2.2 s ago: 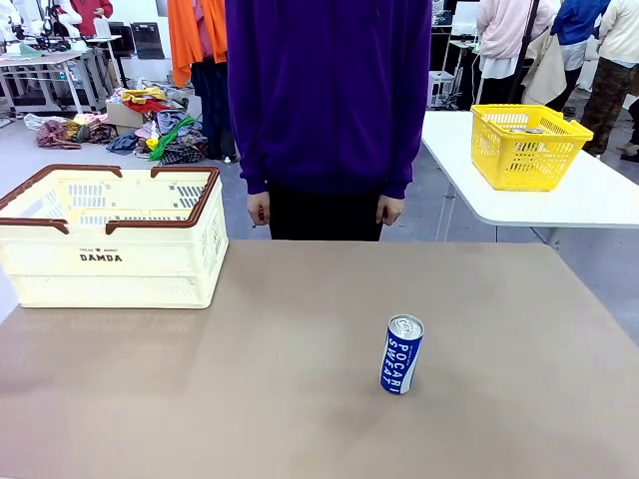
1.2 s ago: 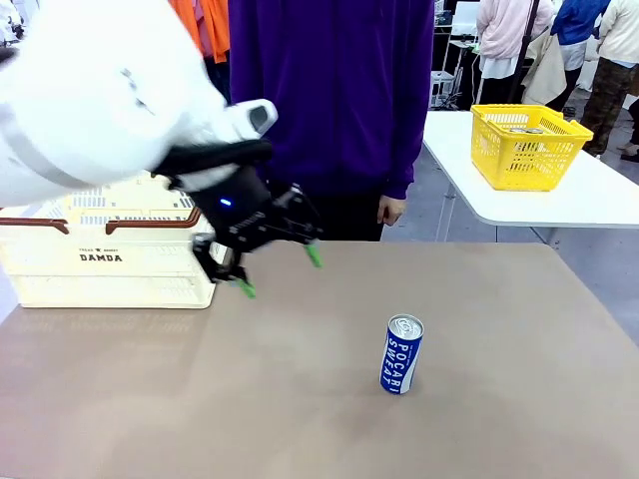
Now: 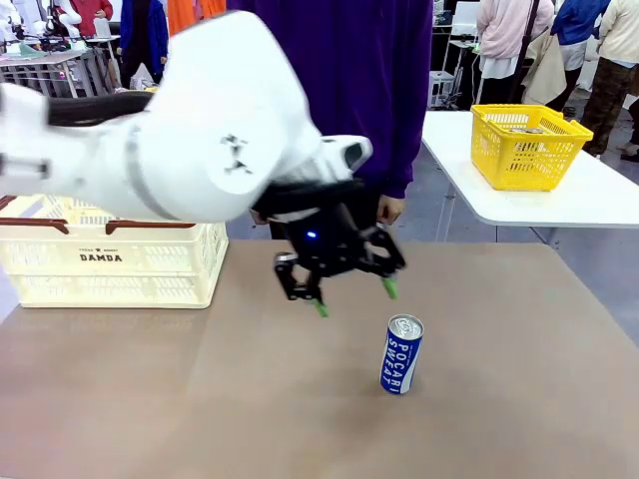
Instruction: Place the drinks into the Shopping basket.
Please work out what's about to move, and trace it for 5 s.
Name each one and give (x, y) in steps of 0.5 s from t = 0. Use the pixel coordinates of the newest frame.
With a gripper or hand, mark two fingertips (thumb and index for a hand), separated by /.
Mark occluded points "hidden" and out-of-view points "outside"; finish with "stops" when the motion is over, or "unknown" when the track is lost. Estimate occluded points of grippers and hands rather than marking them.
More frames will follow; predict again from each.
blue Pocari Sweat can: (401, 354) (401, 354) (401, 354) (401, 354) (401, 354) (400, 353) (381, 318) (271, 224) (118, 196) (42, 248) (37, 252)
blue Pocari Sweat can: (514, 153) (514, 153) (514, 153) (514, 153) (514, 153) (514, 107) (420, 153) (325, 261) (283, 332) (281, 347) (288, 349)
hand on the left: (269, 221)/(263, 224) (279, 226)/(273, 229) (289, 231)/(283, 235) (323, 235)/(318, 237) outside (305, 229)/(298, 234) (271, 224)/(265, 228) outside (253, 189)/(249, 192) (251, 194)/(247, 197) (260, 207)/(256, 210)
hand on the right: (379, 221)/(386, 224) outside outside (465, 124)/(475, 122) (512, 133)/(522, 129) (504, 95)/(523, 90) outside (315, 249)/(338, 269) (283, 305)/(305, 324) (284, 299)/(309, 321) (351, 248)/(364, 258)
robot's left gripper: (395, 295)/(333, 310) (453, 331)/(390, 330) (451, 344)/(390, 340) (444, 335)/(385, 333) (436, 347)/(379, 344) (424, 353)/(387, 350) (421, 333)/(386, 329) (299, 227)/(259, 217) (144, 174)/(95, 182) (41, 239)/outside (55, 231)/(5, 254)

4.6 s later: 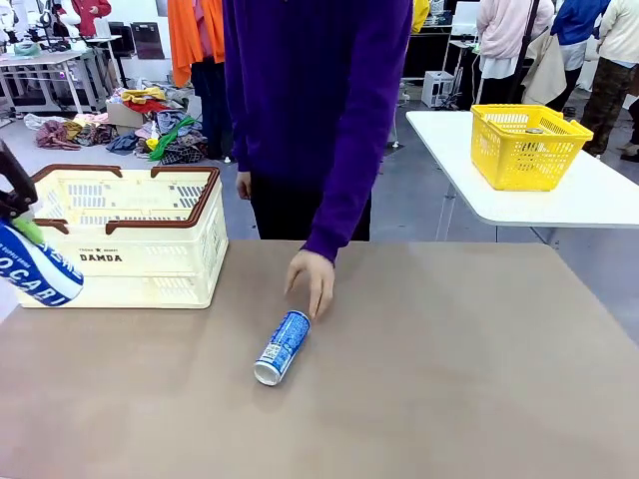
blue Pocari Sweat can: (30, 261) (38, 250) (80, 194) (115, 182) (125, 206) (128, 218) (132, 228) (137, 241) (140, 258) (141, 265) (141, 265)
hand on the left: (251, 196)/(247, 199) (262, 210)/(258, 213) (275, 219)/(270, 221) (276, 233)/(272, 236) (274, 237)/(268, 240) (274, 223)/(269, 226) (264, 210)/(259, 214) (261, 209)/(255, 213) (266, 211)/(260, 215) stops
hand on the right: (287, 293)/(313, 316) (367, 237)/(377, 243) (393, 234)/(399, 237) (407, 237)/(413, 240) (399, 239)/(406, 243) (393, 230)/(400, 234) (382, 217)/(387, 220) (374, 214)/(379, 217) stops
robot's left gripper: (41, 242)/outside (56, 231)/(5, 254) (92, 180)/(54, 198) (134, 167)/(104, 174) (138, 204)/(110, 208) (143, 213)/(115, 217) (146, 219)/(118, 223) (152, 239)/(125, 243) (158, 237)/(120, 242) (157, 205)/(112, 215) (104, 129)/(57, 165)

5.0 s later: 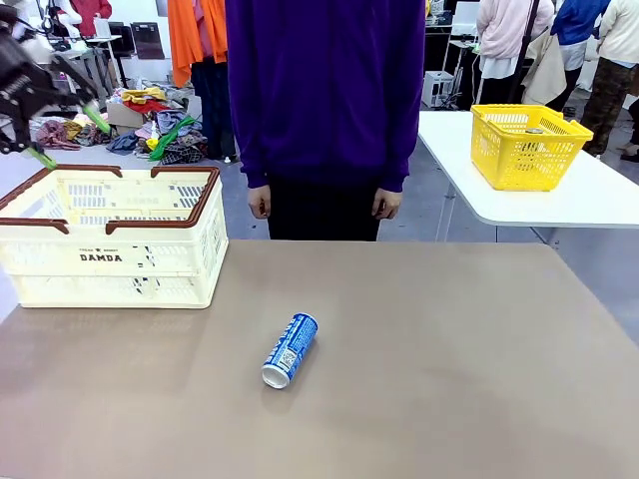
green drink can: (529, 154) (529, 154) (529, 154) (529, 154) (529, 154) (529, 154) (529, 144) (495, 123) (348, 192) (238, 250) (139, 348)
hand on the left: (269, 215)/(263, 218) (269, 218)/(263, 221) (273, 222)/(267, 225) (313, 232)/(308, 237) (336, 231)/(332, 239) (327, 227)/(323, 235) (312, 224)/(306, 230) (289, 223)/(283, 228) (262, 215)/(256, 219) (251, 209)/(246, 213) outside
hand on the right: (373, 215)/(379, 218) (375, 217)/(381, 220) (379, 218)/(385, 221) (390, 203)/(394, 206) (430, 143)/(439, 147) (483, 131)/(495, 132) (524, 127)/(541, 123) (483, 116)/(508, 112) (342, 179)/(361, 187) (229, 233)/(245, 246) (142, 315)/(161, 330)
robot's left gripper: (104, 129)/(57, 165) (40, 120)/(36, 191) (27, 173)/(30, 237) (25, 157)/(27, 225) (27, 160)/(28, 228) (31, 161)/(31, 228) (221, 213)/(170, 252) (263, 296)/(204, 293) (256, 291)/(198, 293) outside outside

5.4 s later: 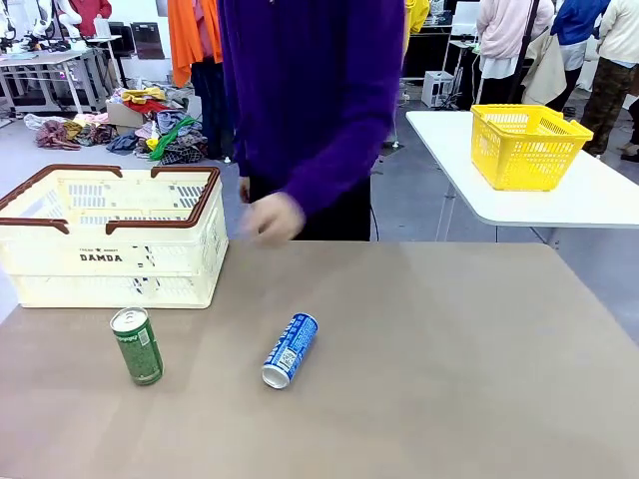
blue Pocari Sweat can: (290, 350) (290, 350) (290, 350) (290, 350) (290, 350) (290, 350) (290, 350) (290, 350) (291, 337) (269, 257) (187, 129)
hand on the left: (250, 200)/(246, 203) (265, 212)/(261, 216) (275, 220)/(270, 224) outside outside outside outside outside outside outside (270, 207)/(265, 211)
hand on the right: (243, 232)/(256, 242) (339, 232)/(347, 239) (395, 234)/(401, 238) (391, 237)/(397, 242) (387, 237)/(394, 241) (384, 224)/(390, 227) (372, 220)/(378, 223) (369, 220)/(375, 224) (373, 219)/(379, 223) (375, 217)/(381, 221) (376, 213)/(381, 217)
robot's left gripper: outside outside (161, 248)/(97, 273) (314, 313)/(254, 309) (307, 343)/(260, 324) (312, 356)/(271, 335) (308, 378)/(269, 356) (308, 377)/(272, 358) (300, 377)/(280, 366) (284, 291)/(270, 286) (200, 165)/(183, 164)

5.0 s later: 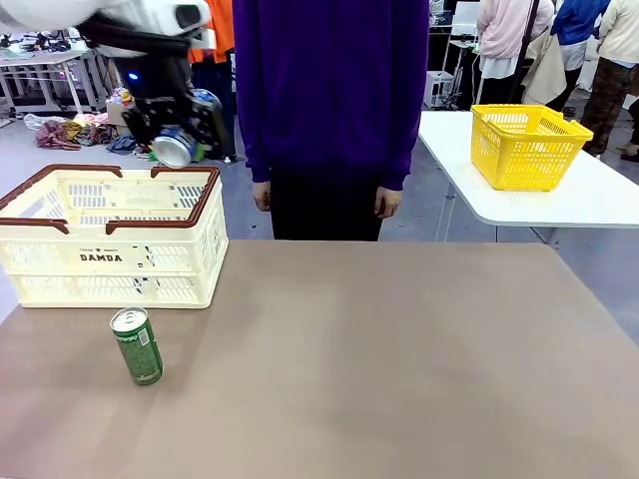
blue Pocari Sweat can: (187, 129) (167, 130) (138, 133) (80, 143) (82, 166) (82, 187) (77, 198) (80, 216) (92, 247) (104, 266) (116, 269)
hand on the left: (270, 207)/(265, 211) (266, 213)/(261, 216) (266, 217)/(261, 220) (267, 220)/(261, 223) (267, 221)/(261, 224) stops
hand on the right: (376, 213)/(381, 217) (374, 220)/(380, 223) (375, 224)/(381, 227) (377, 227)/(383, 230) stops
robot's left gripper: (200, 165)/(183, 164) (189, 168)/(173, 168) (170, 164)/(154, 165) (79, 180)/(64, 180) (93, 208)/(80, 208) (96, 212)/(83, 212) (86, 228)/(73, 228) (94, 248)/(81, 248) (100, 253)/(85, 252) (109, 249)/(78, 247) (110, 221)/(70, 221)

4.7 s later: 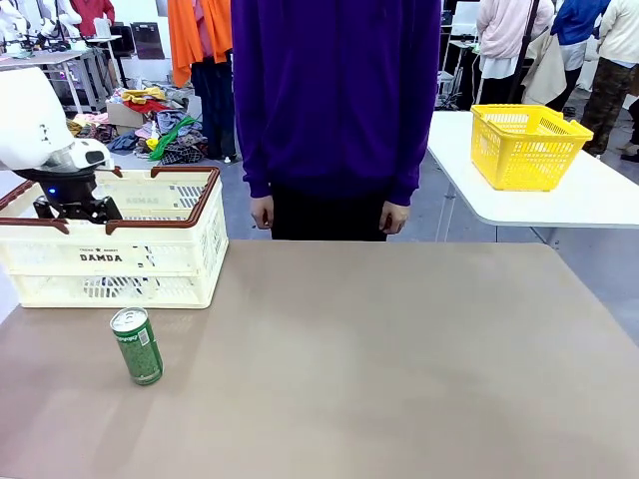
hand on the left: (271, 225)/(265, 229) (271, 223)/(265, 226) (271, 221)/(265, 225) (271, 221)/(265, 224) (271, 220)/(265, 223) (271, 201)/(267, 203) outside outside outside outside outside
hand on the right: (380, 229)/(386, 232) (381, 228)/(387, 231) (383, 227)/(389, 230) (384, 227)/(390, 230) (386, 227)/(392, 230) (394, 213)/(398, 215) outside outside outside outside outside
robot's left gripper: (111, 243)/(73, 241) (106, 186)/(64, 191) (27, 101)/(9, 146) outside outside outside outside (20, 155)/(6, 212) (77, 257)/(30, 289) (102, 299)/(53, 304) (103, 294)/(53, 302)

